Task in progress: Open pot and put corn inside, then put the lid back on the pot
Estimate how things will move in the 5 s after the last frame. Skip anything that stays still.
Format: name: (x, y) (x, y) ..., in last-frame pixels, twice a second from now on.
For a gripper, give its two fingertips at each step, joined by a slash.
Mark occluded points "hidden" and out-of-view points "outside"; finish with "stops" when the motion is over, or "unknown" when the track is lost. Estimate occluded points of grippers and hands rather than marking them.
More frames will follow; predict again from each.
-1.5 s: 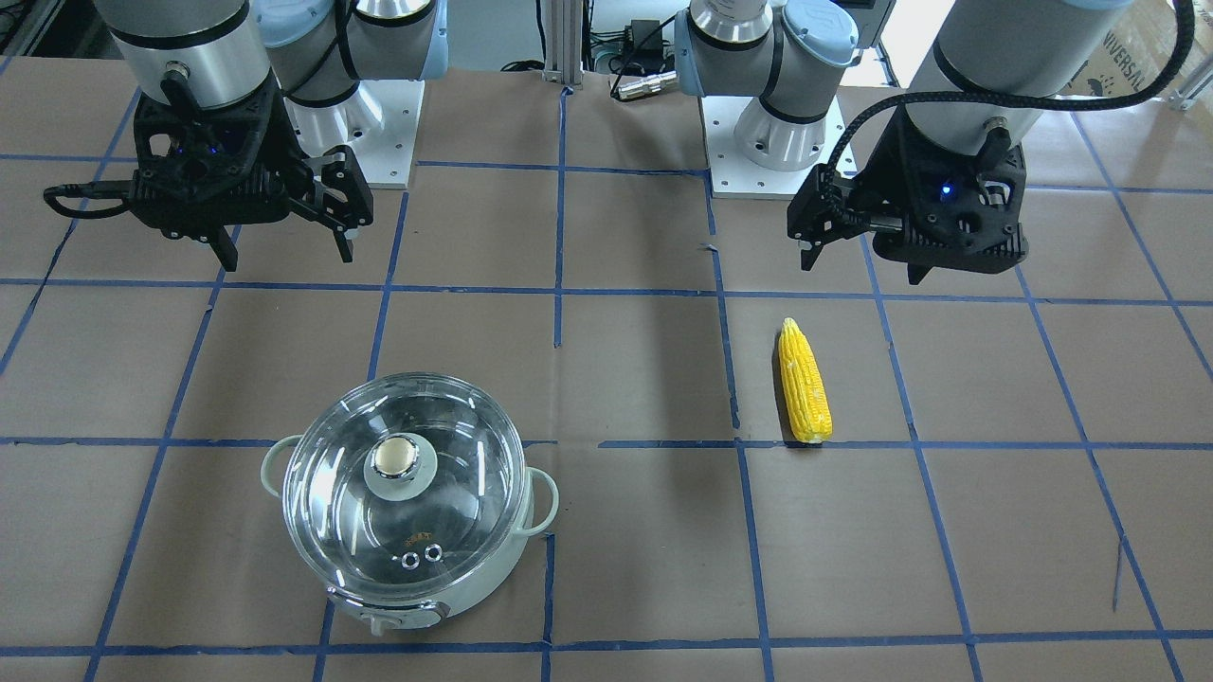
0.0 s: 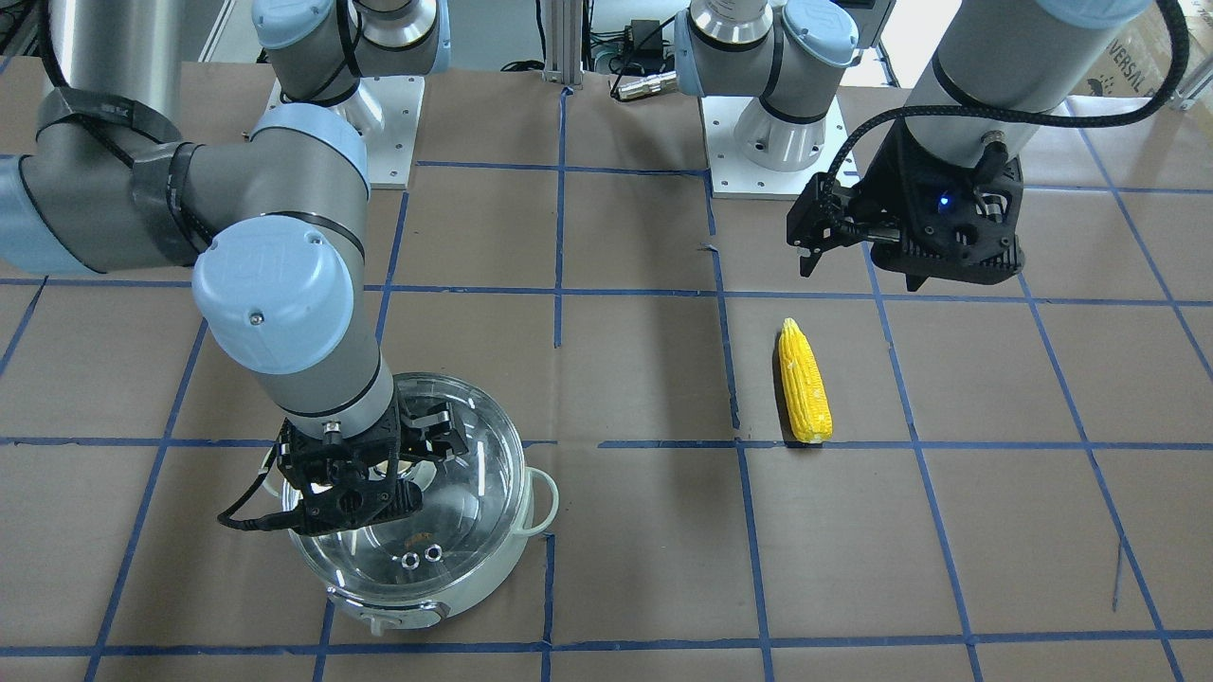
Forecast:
glass pot lid: (404, 481) (401, 477) (397, 472) (394, 468) (360, 386) (324, 301) (305, 251) (303, 241) stops
yellow corn cob: (804, 383) (804, 383) (804, 383) (804, 383) (804, 383) (804, 383) (804, 383) (804, 383) (769, 383) (726, 384) (655, 403)
robot's left gripper: (906, 282)/(808, 269) (906, 284)/(808, 272) (907, 284)/(809, 272) (907, 283)/(810, 271) (909, 283)/(811, 270) (902, 305)/(813, 292) (881, 373)/(810, 359) (841, 405)/(780, 393) (819, 406)/(789, 401) (751, 403)/(717, 398) (586, 445)/(556, 440)
robot's right gripper: (438, 469)/(351, 487) (435, 469)/(361, 484) (419, 468)/(368, 478) (412, 443)/(363, 453) (376, 346)/(321, 356) (326, 245)/(270, 251) (318, 225)/(264, 230) stops

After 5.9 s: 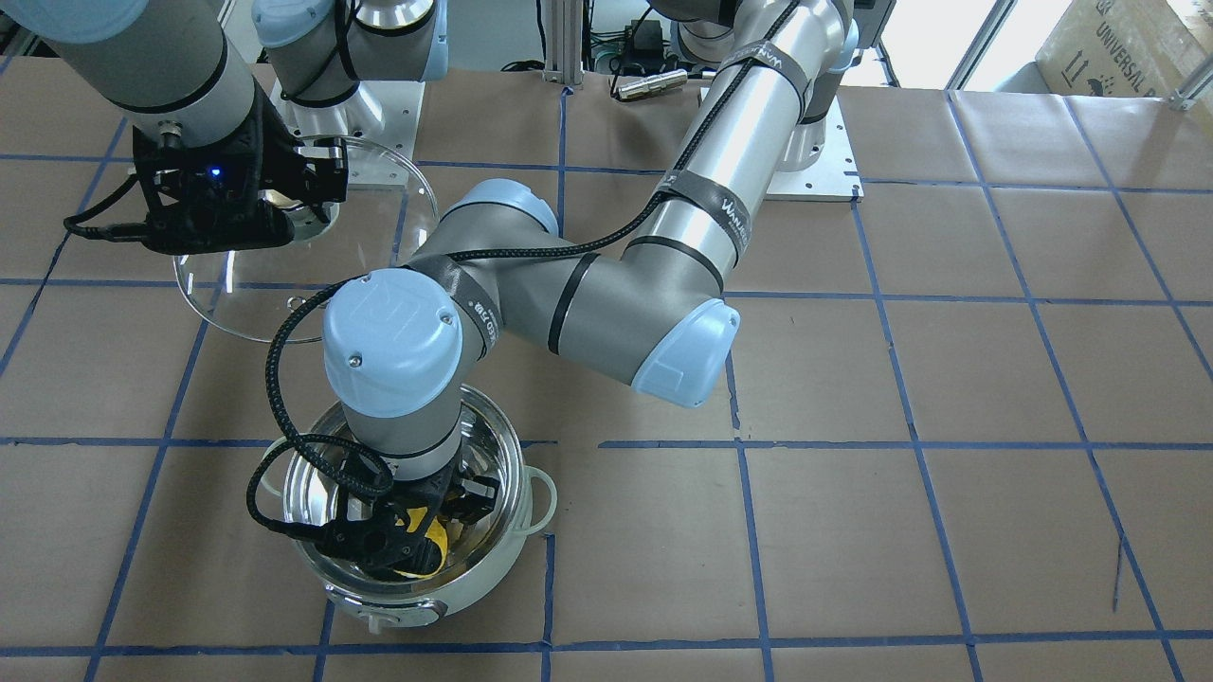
glass pot lid: (307, 239) (310, 249) (333, 303) (363, 374) (397, 456) (401, 472) stops
robot's left gripper: (444, 525)/(413, 520) (512, 518)/(425, 502) (681, 474)/(592, 456) (869, 343)/(777, 336) (890, 272)/(797, 265) (889, 210)/(795, 207) (892, 200)/(800, 207) (887, 205)/(795, 210) (915, 232)/(816, 235) (929, 273)/(830, 277) (921, 297)/(825, 301)
robot's right gripper: (321, 218)/(269, 223) (328, 232)/(276, 238) (344, 285)/(293, 292) (370, 355)/(319, 364) (415, 444)/(365, 455) (422, 473)/(374, 484) (418, 472)/(370, 483) (417, 474)/(369, 484) (418, 471)/(371, 482) stops

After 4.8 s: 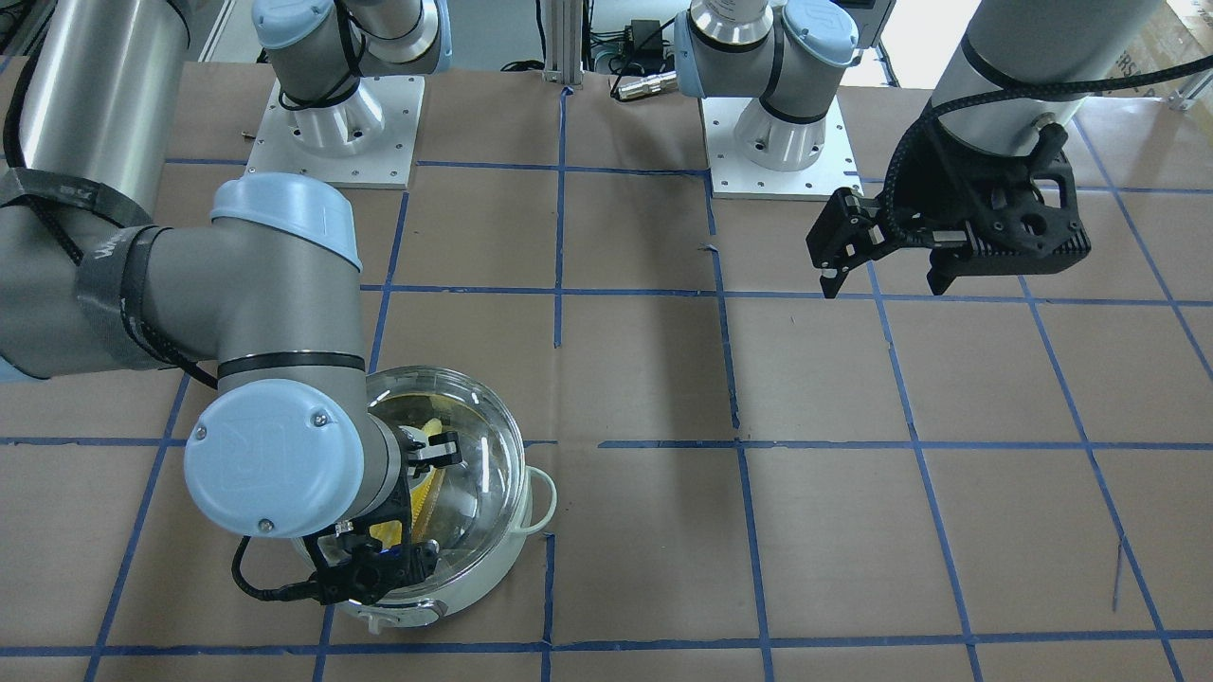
robot's left gripper: (928, 293)/(830, 297) (909, 295)/(815, 299) (900, 283)/(807, 286) (910, 274)/(815, 277) stops
robot's right gripper: (422, 462)/(375, 473) (417, 465)/(370, 475) (417, 466)/(370, 476) (420, 467)/(365, 479) (431, 458)/(340, 477) (392, 355)/(290, 372) (381, 262)/(277, 272) (395, 259)/(294, 267) (391, 268)/(290, 274) (386, 269)/(287, 275) (380, 271)/(281, 276)

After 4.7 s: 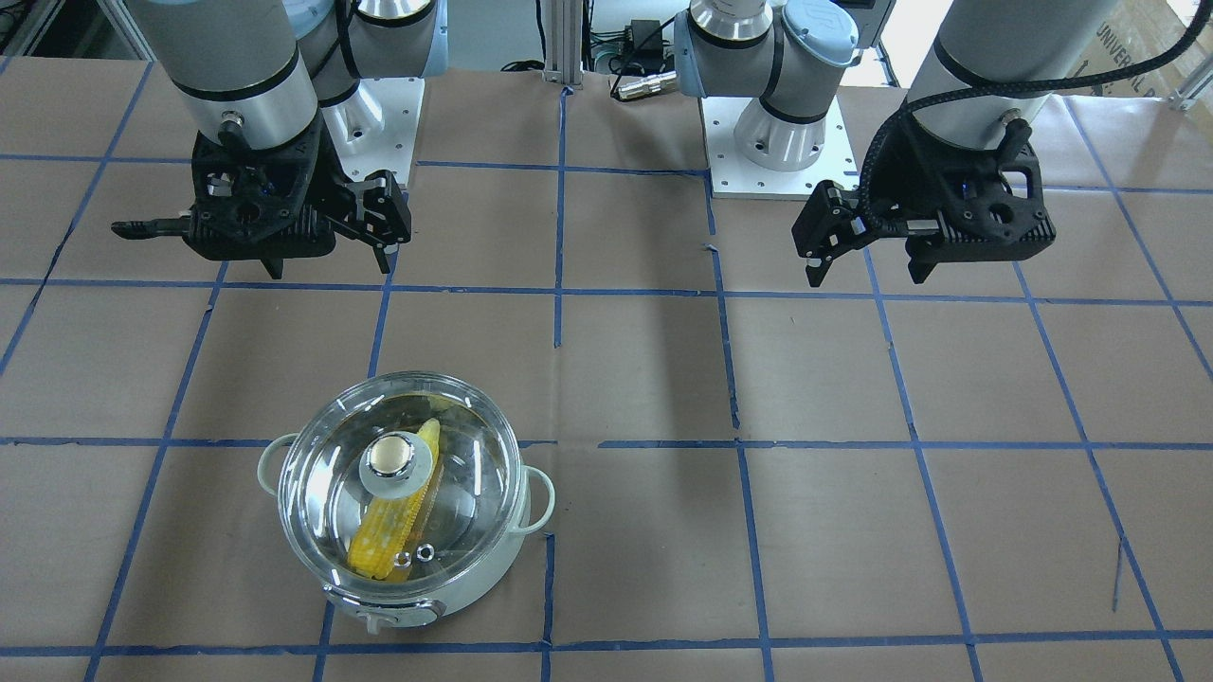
robot's right gripper: (381, 270)/(283, 276) (380, 270)/(281, 275) (381, 269)/(283, 275) (381, 269)/(283, 275) (381, 269)/(283, 275) (381, 269)/(283, 275) (381, 269)/(283, 275) (381, 269)/(283, 275) (381, 269)/(283, 275) (387, 320)/(287, 327) (416, 451)/(323, 461)

